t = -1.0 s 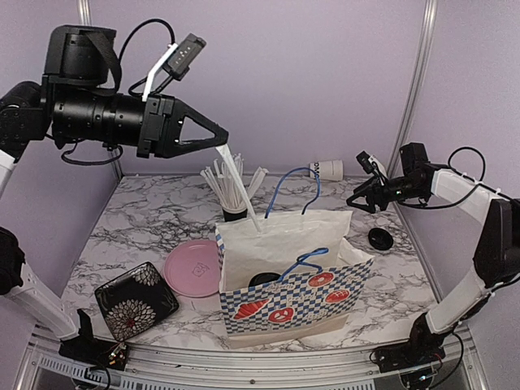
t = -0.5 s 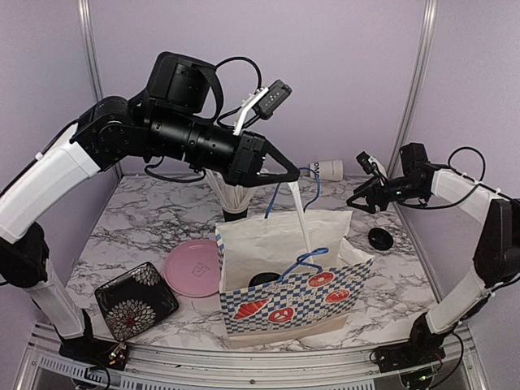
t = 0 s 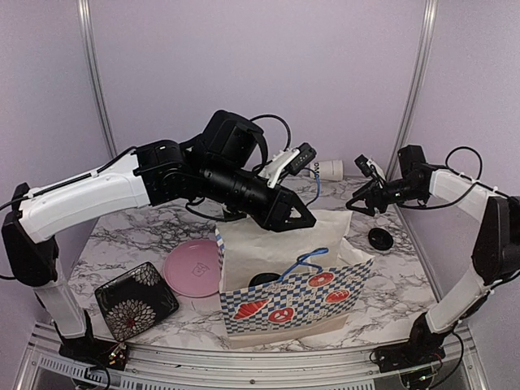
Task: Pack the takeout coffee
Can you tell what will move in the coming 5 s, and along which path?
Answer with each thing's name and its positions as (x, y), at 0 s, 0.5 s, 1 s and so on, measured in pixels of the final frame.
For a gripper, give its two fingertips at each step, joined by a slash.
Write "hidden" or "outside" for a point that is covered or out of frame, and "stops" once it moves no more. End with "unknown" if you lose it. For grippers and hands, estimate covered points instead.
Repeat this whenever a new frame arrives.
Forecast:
white paper-wrapped straw: hidden hidden (221, 191) (219, 188) (218, 183) (213, 169) (216, 140) (259, 186) (326, 219) (300, 248) (268, 269)
robot's left gripper: (308, 220)/(314, 223) (221, 153)/(237, 158) (203, 167)/(221, 171) (212, 177)/(223, 180) (219, 176)/(219, 176) (199, 112)/(199, 112) (209, 89)/(209, 89) (259, 119)/(259, 119) (332, 162)/(333, 162) (265, 194)/(278, 206) (178, 145)/(208, 158)
robot's right gripper: (347, 206)/(354, 197) (346, 209)/(352, 199) (346, 209)/(352, 199) (346, 211)/(351, 202) (343, 215)/(349, 206) (342, 217)/(347, 208) (340, 220)/(345, 211) (340, 222)/(345, 212) (340, 222)/(345, 213) (338, 225)/(344, 215) (347, 195)/(356, 183)

